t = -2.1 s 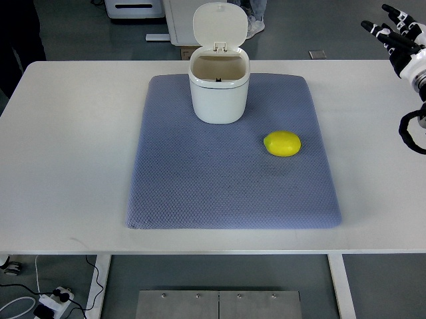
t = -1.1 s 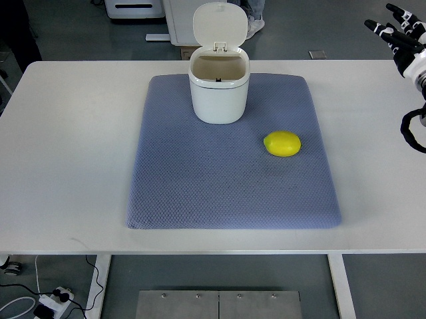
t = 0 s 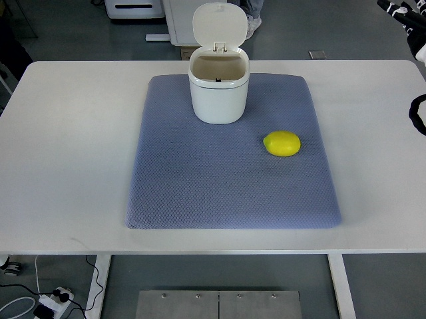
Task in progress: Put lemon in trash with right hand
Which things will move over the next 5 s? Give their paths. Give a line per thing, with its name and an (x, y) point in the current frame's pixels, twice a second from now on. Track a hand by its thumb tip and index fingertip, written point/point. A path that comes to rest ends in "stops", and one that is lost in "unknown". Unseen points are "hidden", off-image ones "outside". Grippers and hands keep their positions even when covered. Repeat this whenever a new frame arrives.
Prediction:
yellow lemon: (282, 144) (282, 144) (282, 144) (282, 144) (282, 144) (282, 144) (282, 144) (282, 144) (279, 144) (288, 134) (328, 96)
black and white robot hand: (378, 2)/(399, 0) (358, 40)/(377, 13) (338, 77)/(350, 41) (319, 128)/(321, 89) (278, 146)/(274, 108) (277, 156)/(272, 120) (277, 162)/(271, 128) (277, 159)/(272, 131) (273, 156)/(269, 130) (281, 145)/(278, 120) (319, 106)/(321, 81)

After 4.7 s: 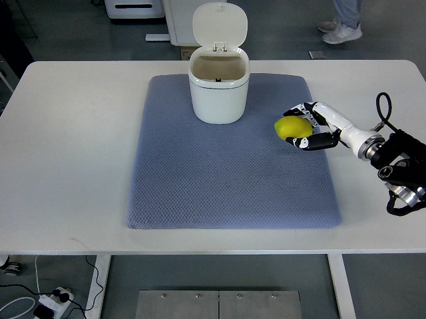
yellow lemon: (294, 129) (349, 77) (316, 55) (271, 44) (232, 45) (216, 48) (215, 70) hidden hidden hidden hidden
black and white robot hand: (286, 140)/(284, 115) (339, 86)/(342, 61) (307, 64)/(310, 38) (261, 54)/(264, 26) (223, 54)/(224, 27) (207, 57)/(208, 31) (207, 62)/(208, 33) (208, 68)/(209, 33) (219, 73)/(220, 36) (255, 78)/(256, 41) (294, 79)/(300, 47)

